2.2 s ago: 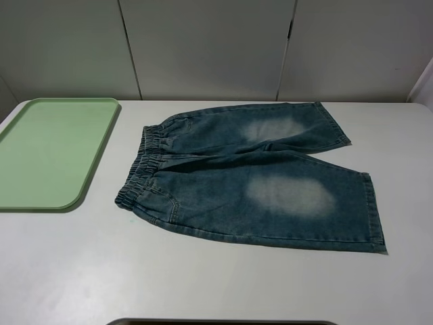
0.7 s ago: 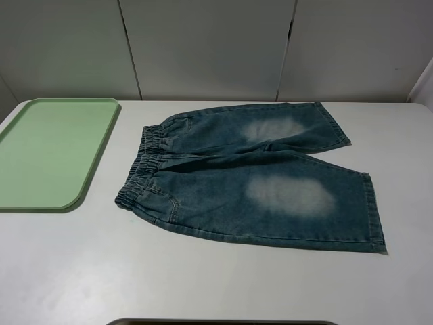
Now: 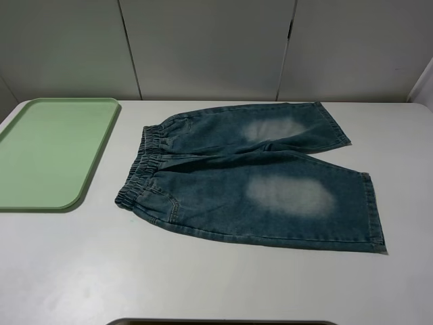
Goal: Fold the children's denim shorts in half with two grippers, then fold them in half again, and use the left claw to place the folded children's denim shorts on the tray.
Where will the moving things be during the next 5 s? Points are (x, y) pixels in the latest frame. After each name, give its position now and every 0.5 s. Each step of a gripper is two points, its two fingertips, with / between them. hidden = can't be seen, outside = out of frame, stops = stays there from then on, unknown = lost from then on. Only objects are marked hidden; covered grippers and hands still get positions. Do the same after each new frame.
left gripper: outside outside outside (49, 200)/(58, 192) (61, 209)/(68, 203) (75, 219)/(82, 215) (94, 227)/(101, 223) (114, 234)/(120, 231) (120, 234)/(126, 231) (124, 234)/(131, 230) (130, 226)/(142, 217)
right gripper: outside outside (373, 180)/(368, 167) (320, 222)/(312, 213) (319, 236)/(312, 229) (334, 244)/(328, 239) (341, 252)/(334, 248) (347, 261)/(340, 256) (349, 267)/(342, 262) (349, 272)/(342, 268) (355, 274)/(348, 269)

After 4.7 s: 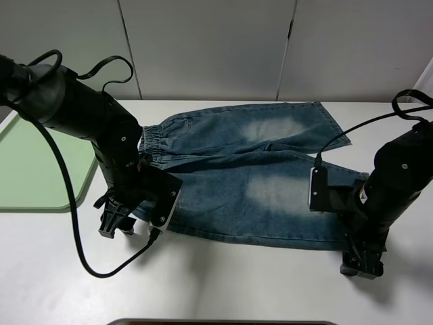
blue denim shorts: (252, 176) (251, 178) (251, 179) (250, 179) (250, 179) (250, 180) (246, 180) (240, 180) (233, 180) (235, 183) (235, 179)
left gripper: (126, 234)/(133, 230) (131, 224)/(144, 214) (135, 221)/(143, 214) (136, 219)/(143, 214) (136, 214)/(142, 208) (135, 208)/(142, 203) (124, 205)/(130, 200) (105, 204)/(112, 199) (86, 204)/(93, 199) (78, 208)/(85, 203) (96, 199)/(102, 195)
right gripper: (350, 274)/(342, 270) (356, 273)/(350, 267) (356, 270)/(353, 258) (359, 242)/(354, 235) (362, 240)/(358, 233) (366, 238)/(361, 232) (378, 234)/(373, 228) (394, 229)/(390, 223) (412, 223)/(407, 217) (416, 193)/(411, 187) (397, 151)/(394, 145)

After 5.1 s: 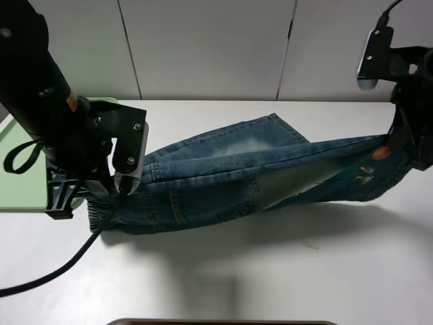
blue denim shorts: (235, 178) (230, 177) (225, 176) (218, 175) (210, 173) (202, 171) stops
left gripper: (99, 198)/(106, 193) (111, 195)/(117, 190) (115, 192)/(122, 187) (110, 191)/(116, 186) (103, 187)/(109, 182) (96, 182)/(101, 177) (101, 190)/(97, 172) (103, 187)/(94, 166) outside outside outside
right gripper: (394, 144)/(390, 137) (365, 130)/(360, 124) (340, 122)/(335, 116) (321, 124)/(315, 117) (307, 121)/(302, 115) (297, 119)/(293, 113) (286, 123)/(298, 121) (288, 122)/(301, 118) (295, 119)/(316, 112) (304, 117)/(336, 105) (314, 115)/(357, 99)

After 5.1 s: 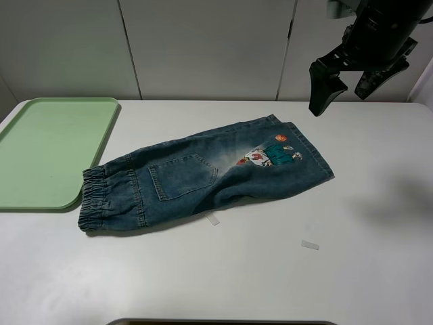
right gripper: (315, 114)/(361, 97) (314, 114)/(359, 99) (313, 114)/(359, 99) (311, 113)/(357, 98) (309, 111)/(354, 96) (294, 124)/(334, 107) (288, 144)/(321, 126) (284, 145)/(314, 127) (285, 148)/(313, 135) (285, 145)/(305, 137) (287, 140)/(293, 140)

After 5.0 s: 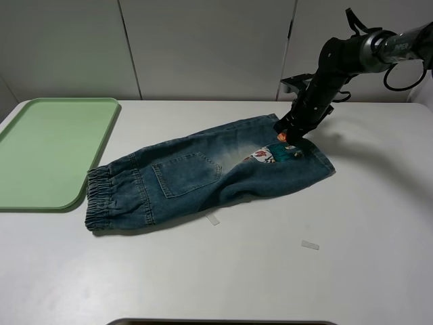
blue denim shorts: (207, 172) (245, 163) (283, 154) (312, 147) (331, 141) (319, 144) (299, 151) (284, 160) (281, 164) stops
right gripper: (287, 140)/(293, 140) (318, 125)/(325, 126) (350, 110)/(357, 111) (378, 96)/(384, 97) (391, 85)/(398, 87) (344, 89)/(351, 90) (297, 97)/(304, 98) (260, 121)/(275, 117) (233, 139)/(268, 123) (221, 138)/(266, 117) (250, 146)/(291, 128)

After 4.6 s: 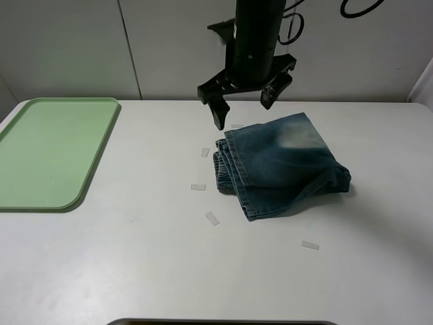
right gripper: (221, 129)/(267, 108) (262, 152)/(301, 136) (303, 175)/(335, 163) outside outside outside outside outside outside outside outside

